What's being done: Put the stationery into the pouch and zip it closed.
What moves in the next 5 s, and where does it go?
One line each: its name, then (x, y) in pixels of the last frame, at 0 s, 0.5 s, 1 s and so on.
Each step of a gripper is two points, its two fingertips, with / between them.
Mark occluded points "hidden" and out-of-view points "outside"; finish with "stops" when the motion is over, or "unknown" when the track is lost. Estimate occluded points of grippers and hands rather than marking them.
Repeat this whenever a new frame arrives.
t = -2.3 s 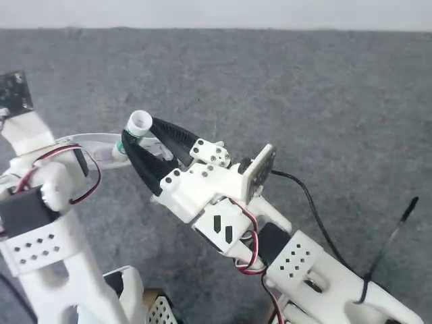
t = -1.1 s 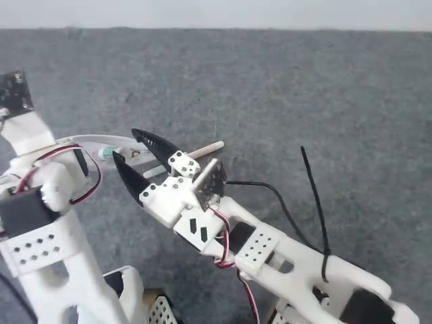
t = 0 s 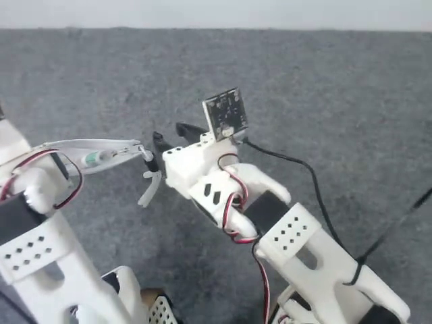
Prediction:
pastel pink and blue pen: (184, 159) (184, 159) (184, 159) (184, 159) (184, 159) (184, 159) (184, 159) (184, 160) (187, 165) (190, 169) (198, 178)
right gripper: (154, 132)/(177, 124) (167, 136)/(190, 129) (179, 141)/(204, 134) (187, 143)/(212, 139) (188, 144)/(213, 142) (188, 145)/(212, 144) (189, 145)/(212, 145) (194, 142)/(216, 145) (198, 144)/(214, 148) (200, 139)/(212, 144) (205, 150)/(218, 153)

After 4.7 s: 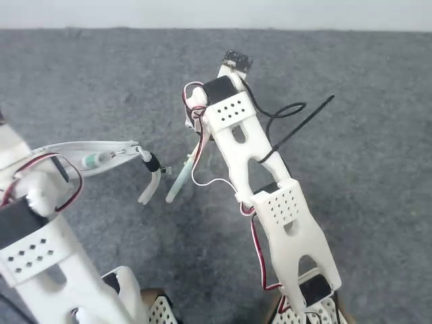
pastel pink and blue pen: (189, 165) (203, 186) (205, 186) (202, 185) (198, 189) (200, 194) (202, 204) (200, 205) (183, 192) (153, 169) (128, 139)
right gripper: (200, 135)/(211, 140) (209, 159)/(222, 162) (212, 162)/(224, 164) (207, 157)/(219, 159) (198, 155)/(209, 157) (198, 157)/(209, 158) (198, 164)/(209, 164) (195, 165)/(206, 163) (178, 154)/(190, 150) (150, 131)/(164, 128) (130, 102)/(148, 99)

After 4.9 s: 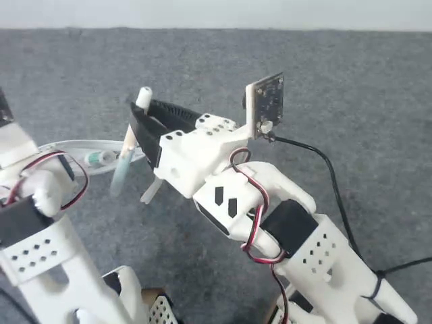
pastel pink and blue pen: (130, 142) (118, 127) (106, 135) (95, 150) (83, 158) (70, 166) stops
right gripper: (131, 104)/(149, 101) (125, 94)/(145, 90) (114, 110)/(133, 104) (101, 133)/(118, 124) (96, 149)/(117, 130) (92, 165)/(115, 135) (112, 167)/(137, 138) (132, 169)/(159, 142) (142, 167)/(167, 146) (143, 164)/(165, 149) (144, 165)/(157, 155)

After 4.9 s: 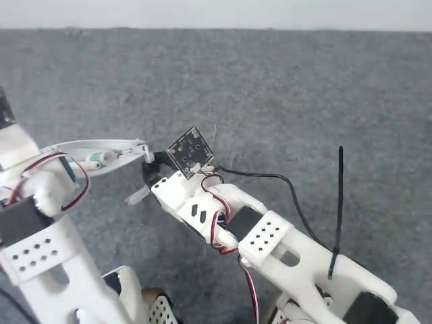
white and green glue stick: (99, 157) (100, 161) (105, 162) (119, 153) hidden hidden (178, 137) (181, 133) (185, 132) (187, 136) (186, 135)
pastel pink and blue pen: (69, 167) (74, 163) (83, 156) (103, 140) hidden hidden (192, 126) (195, 124) (199, 124) stops
translucent white zipper pouch: (85, 158) (90, 161) (98, 160) (119, 147) (145, 140) (161, 138) (177, 136) (187, 133) (192, 134) (195, 138) (195, 137)
left gripper: (33, 169)/(60, 156) (37, 164)/(65, 153) (47, 157)/(78, 147) (80, 142)/(123, 137) (113, 138)/(159, 143) (116, 144)/(162, 151) (119, 150)/(166, 160) (123, 157)/(168, 170) (136, 160)/(176, 178) (155, 157)/(189, 179) (166, 153)/(194, 175)
right gripper: (143, 162)/(157, 153) (146, 177)/(157, 167) (149, 192)/(158, 182) (151, 209)/(159, 199) (150, 222)/(158, 212) (157, 206)/(167, 194) (164, 190)/(177, 175) (174, 177)/(189, 162) (183, 174)/(199, 161) (186, 181)/(202, 167) (188, 181)/(204, 166)

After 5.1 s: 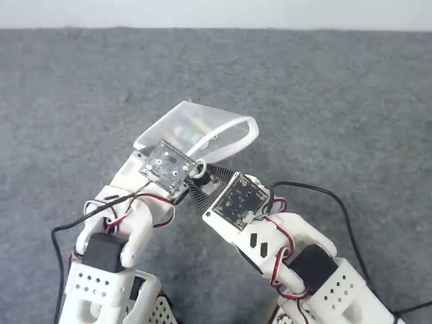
pastel pink and blue pen: (200, 126) (197, 125) (194, 124) (193, 123) stops
translucent white zipper pouch: (195, 137) (193, 130) (192, 126) stops
left gripper: (169, 152)/(195, 174) (178, 147)/(193, 158) (184, 144)/(191, 148) (183, 143)/(189, 147) stops
right gripper: (188, 181)/(205, 165) (194, 166)/(209, 153) (201, 145)/(212, 137) (204, 138)/(215, 132) (198, 159)/(214, 145) (192, 157)/(204, 146) (197, 136)/(205, 131) (210, 122)/(216, 120) (221, 119)/(228, 116) (210, 139)/(219, 132) (199, 159)/(210, 147)

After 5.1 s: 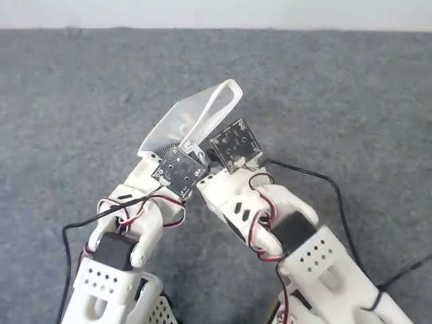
right gripper: (196, 163)/(209, 151) (206, 147)/(217, 136) (215, 132)/(226, 121) (221, 122)/(232, 111) (222, 112)/(234, 103) (229, 103)/(242, 95) (236, 95)/(248, 88) (249, 89)/(262, 82) (251, 83)/(264, 76) (253, 81)/(267, 74) (254, 80)/(268, 73)

